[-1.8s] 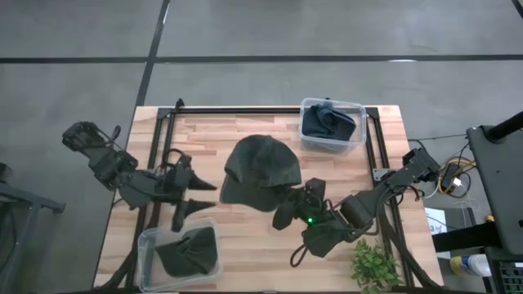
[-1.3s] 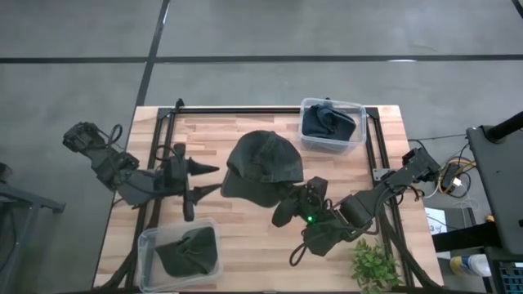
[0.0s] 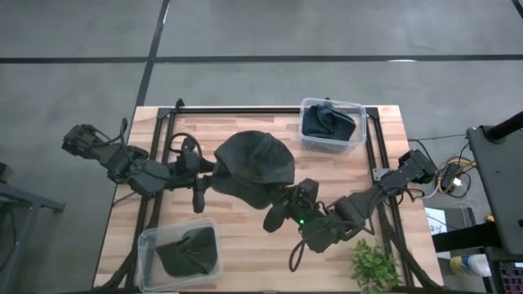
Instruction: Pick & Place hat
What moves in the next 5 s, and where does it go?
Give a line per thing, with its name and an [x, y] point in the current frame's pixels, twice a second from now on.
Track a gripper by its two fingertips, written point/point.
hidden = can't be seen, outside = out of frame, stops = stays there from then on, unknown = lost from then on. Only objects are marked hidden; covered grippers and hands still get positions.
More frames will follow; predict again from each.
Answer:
dark green baseball cap: [253, 168] [251, 177] [198, 196] [162, 241] [188, 251] [179, 252] stops
robot's left gripper: [227, 166]/[229, 173] [225, 170]/[225, 171] [197, 180]/[197, 180] [137, 220]/[137, 220] [172, 233]/[172, 233] [163, 239]/[163, 239] [163, 233]/[163, 233] [164, 242]/[164, 242] stops
robot's right gripper: [265, 182]/[266, 182] [257, 196]/[260, 193] [260, 252]/[262, 243] [270, 240]/[273, 233] stops

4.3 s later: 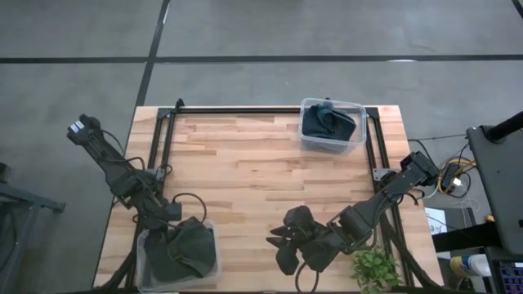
robot's left gripper: [166, 242]/[166, 244] [167, 242]/[167, 244] [167, 242]/[167, 245] [166, 241]/[165, 248] [179, 227]/[179, 234] [187, 255]/[185, 264] [188, 265]/[187, 275] [181, 248]/[182, 258] [186, 246]/[186, 256] [188, 253]/[188, 263] [194, 264]/[193, 275]

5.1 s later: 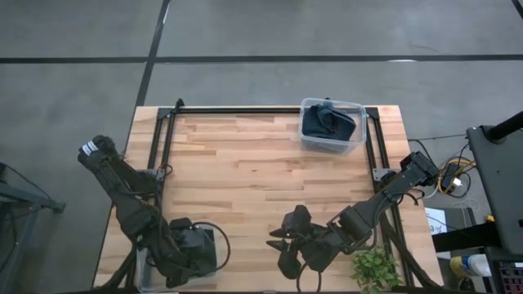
robot's left gripper: [195, 261]/[194, 272] [167, 282]/[169, 292] [163, 278]/[166, 288] [182, 257]/[183, 268] [182, 172]/[181, 183] [174, 141]/[175, 152] [179, 157]/[179, 166] [184, 166]/[183, 175] [193, 172]/[192, 180] [180, 155]/[179, 163] [195, 165]/[195, 173]
robot's right gripper: [267, 243]/[269, 236] [268, 247]/[270, 240] [268, 248]/[270, 241] [271, 244]/[272, 237] [308, 212]/[307, 203] [335, 194]/[333, 185] [334, 198]/[332, 190] [335, 202]/[332, 195] [329, 197]/[327, 190] [340, 189]/[337, 182] [335, 187]/[332, 181]

